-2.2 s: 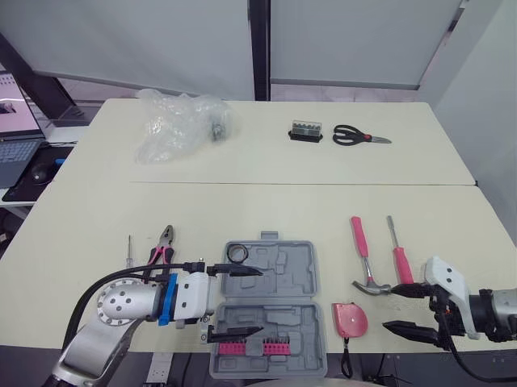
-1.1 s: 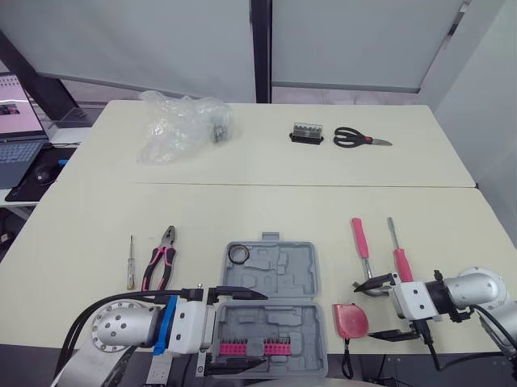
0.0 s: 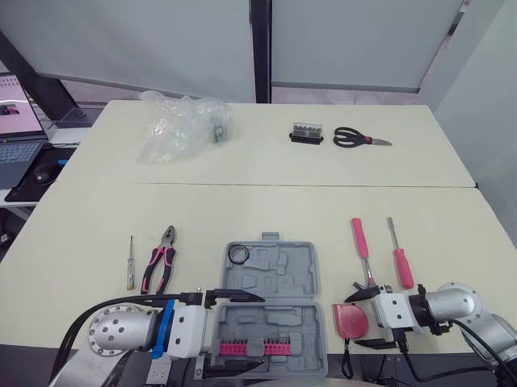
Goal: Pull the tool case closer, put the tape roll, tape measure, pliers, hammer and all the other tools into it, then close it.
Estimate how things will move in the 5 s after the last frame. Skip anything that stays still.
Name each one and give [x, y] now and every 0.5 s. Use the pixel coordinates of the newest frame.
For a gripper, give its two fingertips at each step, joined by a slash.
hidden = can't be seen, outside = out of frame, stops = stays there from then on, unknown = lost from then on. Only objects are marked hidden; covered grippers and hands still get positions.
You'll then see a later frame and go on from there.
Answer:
pink tape measure: [351, 322] [355, 302] [325, 258] [305, 255] [299, 257] stops
left gripper: [266, 300]/[265, 361] [255, 288]/[258, 347] [236, 245]/[246, 289] [244, 245]/[252, 285] [245, 244]/[255, 283] [247, 243]/[257, 282] [247, 242]/[258, 282] [247, 242]/[258, 282] [247, 240]/[258, 281] [250, 239]/[259, 281] [244, 239]/[254, 280]
right gripper: [344, 302]/[354, 342] [351, 285]/[356, 318] [321, 242]/[326, 272] [304, 240]/[309, 266] [298, 243]/[303, 269] [293, 243]/[299, 269] [293, 241]/[298, 266] [294, 238]/[299, 263] [285, 240]/[288, 257] [292, 245]/[292, 261] [291, 244]/[292, 258]

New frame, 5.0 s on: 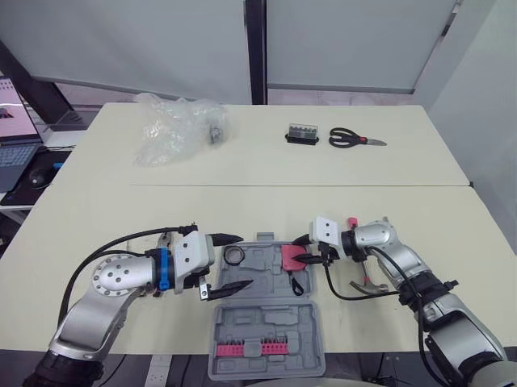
pink and black pliers: [160, 261] [160, 261] [160, 261] [160, 261] [160, 261] [160, 261] [160, 261] [160, 261] [160, 261] [161, 253] [175, 234]
left gripper: [244, 239]/[254, 280] [163, 256]/[185, 284] [82, 272]/[115, 288] [69, 279]/[102, 297] [57, 287]/[88, 306] [76, 292]/[115, 301] [129, 251]/[166, 249] [142, 257]/[180, 252] [148, 257]/[182, 253] [153, 249]/[174, 245] [171, 228]/[188, 231]
right gripper: [291, 244]/[292, 258] [363, 245]/[357, 265] [435, 247]/[422, 272] [440, 251]/[431, 281] [446, 255]/[439, 291] [361, 225]/[364, 269] [317, 220]/[324, 265] [297, 217]/[305, 263] [291, 213]/[297, 259] [293, 210]/[298, 255] [312, 211]/[313, 255]

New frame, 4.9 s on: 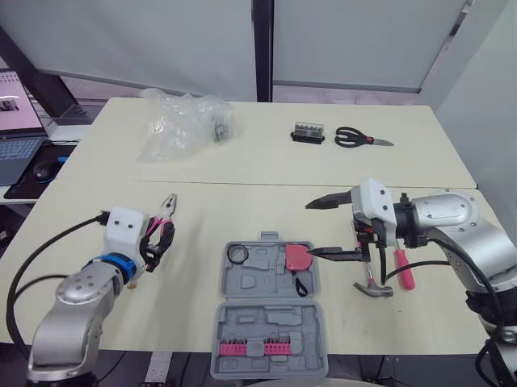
pink and black pliers: [158, 229] [246, 255] [261, 260] [260, 263] [260, 263] [260, 262] [260, 259] [259, 269] [258, 278] stops
left gripper: [150, 224]/[171, 224] [254, 243]/[257, 260] [271, 248]/[272, 267] [272, 251]/[273, 270] [272, 252]/[273, 271] [265, 249]/[265, 272] [232, 238]/[232, 279] [216, 252]/[214, 294] [199, 265]/[196, 309] [201, 264]/[200, 307] [204, 263]/[204, 306]
right gripper: [305, 207]/[306, 252] [344, 225]/[340, 269] [297, 233]/[292, 274] [287, 239]/[281, 279] [282, 249]/[278, 274] [283, 253]/[280, 269] [288, 249]/[286, 266] [283, 261]/[282, 274] [279, 273]/[278, 282] [269, 270]/[268, 278] [259, 268]/[259, 273]

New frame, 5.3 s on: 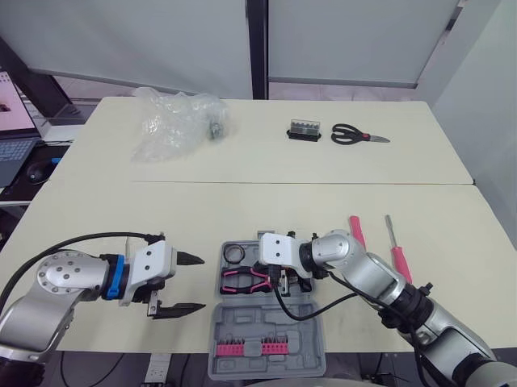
pink tape measure: [296, 257] [296, 257] [296, 257] [296, 257] [297, 251] [298, 244] [299, 237] [298, 230] stops
pink and black pliers: [255, 281] [255, 281] [257, 281] [257, 281] [258, 273] [260, 264] [262, 254] [263, 246] stops
grey tool case: [269, 309] [269, 309] [269, 309] [269, 309] [269, 301] [268, 290] [267, 280] [267, 271] stops
black tape roll: [235, 254] [235, 254] [235, 254] [235, 254] [237, 247] [240, 239] [243, 230] [244, 223] stops
left gripper: [205, 262]/[207, 305] [205, 267]/[207, 309] [201, 273]/[205, 306] [211, 297]/[212, 305] [218, 292]/[219, 295] [224, 279]/[225, 282] [230, 267]/[231, 269] [231, 257]/[232, 260] [232, 258]/[232, 260] [223, 258]/[224, 259] [182, 251]/[183, 254]
right gripper: [253, 267]/[253, 270] [264, 277]/[264, 281] [298, 267]/[298, 271] [325, 286]/[325, 289] [323, 286]/[323, 289] [314, 280]/[314, 282] [308, 272]/[308, 274] [307, 264]/[307, 266] [307, 263]/[307, 265] [313, 260]/[313, 262] [342, 248]/[343, 251]

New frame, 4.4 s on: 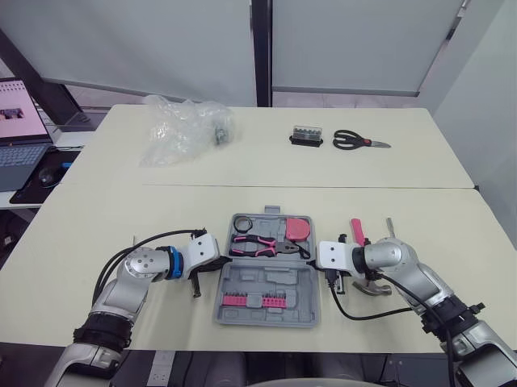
clear tester screwdriver: [129, 266] [129, 266] [129, 266] [129, 266] [129, 266] [129, 266] [129, 266] [130, 266] [130, 265] [131, 264] [153, 253]
left gripper: [231, 259]/[232, 260] [190, 252]/[191, 255] [149, 246]/[150, 249] [114, 258]/[124, 263] [84, 281]/[108, 289] [68, 297]/[103, 302] [79, 291]/[117, 284] [98, 275]/[131, 263] [113, 267]/[134, 261] [129, 260]/[137, 258] [152, 250]/[157, 251]
right gripper: [307, 262]/[307, 264] [336, 251]/[337, 253] [366, 239]/[366, 242] [392, 239]/[390, 250] [417, 245]/[410, 271] [386, 231]/[381, 270] [309, 207]/[313, 253] [299, 212]/[304, 257] [300, 213]/[306, 257] [301, 214]/[307, 258] [307, 219]/[311, 262]

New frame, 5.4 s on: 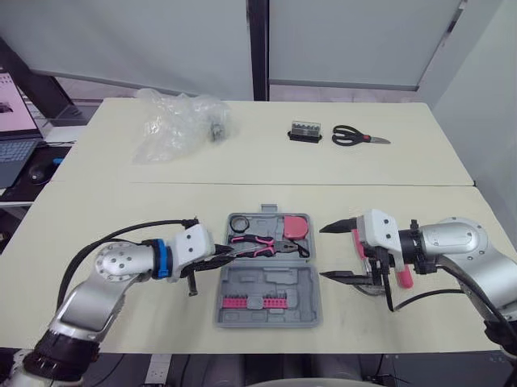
clear tester screwdriver: [230, 254] [257, 271] stops
left gripper: [233, 249]/[234, 257] [255, 267]/[256, 275] [258, 267]/[259, 275] [261, 266]/[262, 276] [260, 253]/[261, 273] [257, 255]/[258, 268] [258, 266]/[258, 269] [243, 248]/[243, 252] [138, 255]/[149, 261] [131, 263]/[150, 276] [124, 271]/[152, 291]
right gripper: [318, 231]/[319, 273] [322, 240]/[322, 282] [321, 241]/[321, 283] [321, 241]/[321, 283] [321, 242]/[321, 283] [321, 241]/[320, 283] [321, 241]/[320, 283] [326, 233]/[322, 274] [425, 223]/[406, 254] [437, 239]/[418, 268] [450, 254]/[429, 281]

